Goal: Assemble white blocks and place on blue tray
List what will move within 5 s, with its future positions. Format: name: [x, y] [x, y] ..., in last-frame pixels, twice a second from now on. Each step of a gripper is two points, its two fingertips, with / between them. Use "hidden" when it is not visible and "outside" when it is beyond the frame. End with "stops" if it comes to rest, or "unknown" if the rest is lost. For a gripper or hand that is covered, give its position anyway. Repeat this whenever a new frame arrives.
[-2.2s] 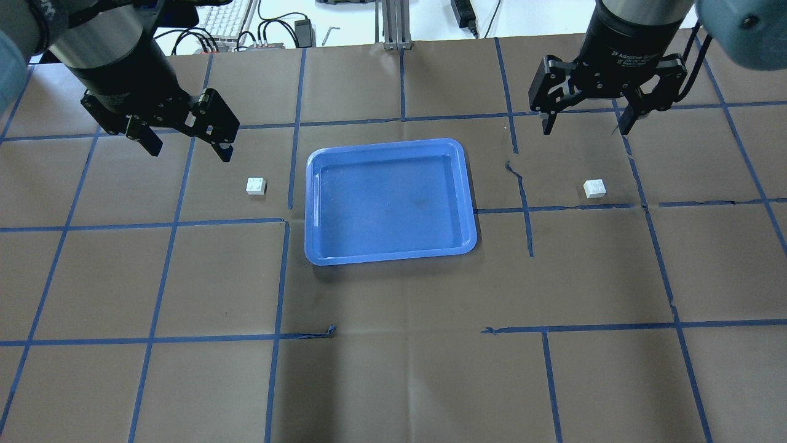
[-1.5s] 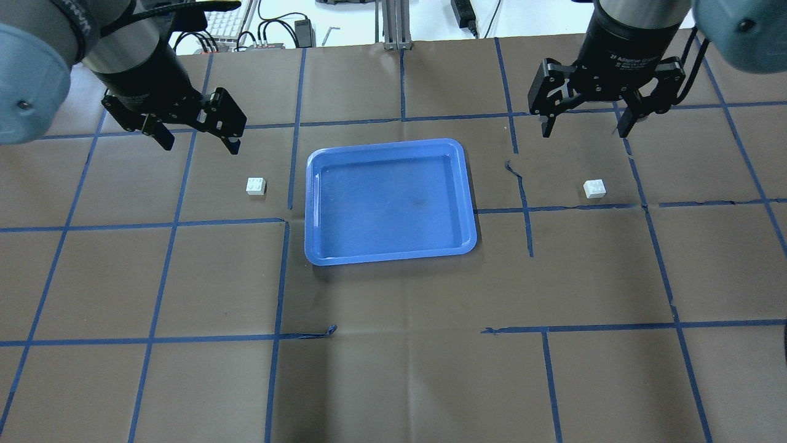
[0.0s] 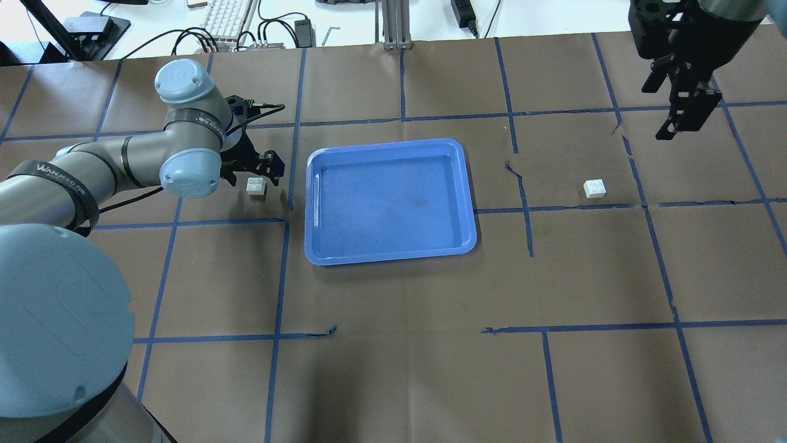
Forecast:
white block: [256, 186] [256, 186] [292, 172] hidden hidden hidden [380, 206] stops
white block: [594, 188] [594, 188] [594, 188] [594, 188] [594, 188] [594, 187] [594, 185] [598, 174] [560, 157] [499, 153] [439, 170]
robot's left gripper: [229, 176]/[269, 175] [243, 178]/[258, 178] [271, 162]/[285, 167] [344, 157]/[350, 171] [373, 182]/[375, 197] [375, 189]/[377, 205] [372, 170]/[376, 207] [352, 158]/[357, 203] [311, 141]/[328, 190] [223, 132]/[274, 157] [204, 135]/[269, 137]
robot's right gripper: [661, 135]/[644, 93] [639, 157]/[616, 119] [607, 184]/[591, 146] [601, 197]/[588, 161] [597, 196]/[585, 161] [590, 193]/[583, 172] [590, 186]/[585, 172] [595, 173]/[591, 158] [563, 155]/[560, 140] [479, 160]/[476, 144] [416, 175]/[416, 160]

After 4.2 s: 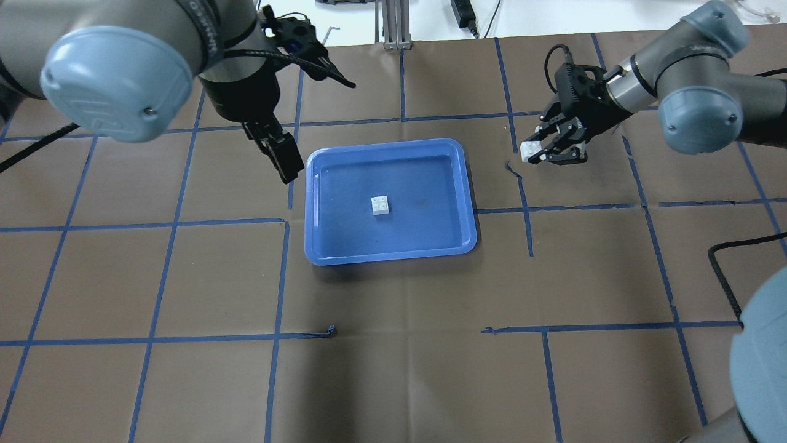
white block: [531, 150] [475, 155] [413, 180] [401, 194] [398, 203] stops
robot's left gripper: [269, 136]/[299, 180] [211, 133]/[271, 146] [207, 140]/[273, 136] [209, 146]/[275, 139] [206, 145]/[272, 138] stops
robot's right gripper: [531, 155]/[528, 140] [447, 163]/[446, 148] [408, 183]/[409, 168] [399, 197]/[399, 182] [395, 205]/[395, 191] [393, 208]/[394, 194] stops

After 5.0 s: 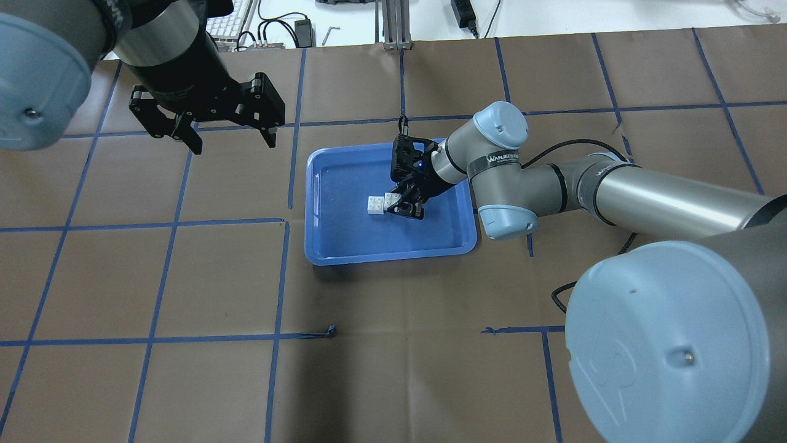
robot's right gripper: [388, 205]/[390, 191] [389, 207]/[390, 192] [389, 207]/[390, 193] [389, 210]/[391, 188] [389, 211]/[391, 188] [388, 212]/[390, 189] [387, 213]/[389, 188] [389, 203]/[395, 165] [425, 178]/[436, 142] [483, 149]/[504, 115] [532, 131]/[579, 112]

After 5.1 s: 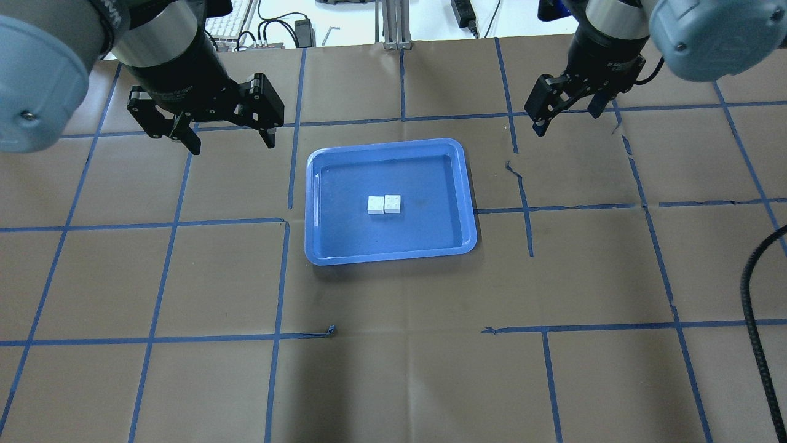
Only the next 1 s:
robot's right gripper: [536, 129]/[585, 112] [558, 114]/[624, 109] [558, 117]/[624, 114]

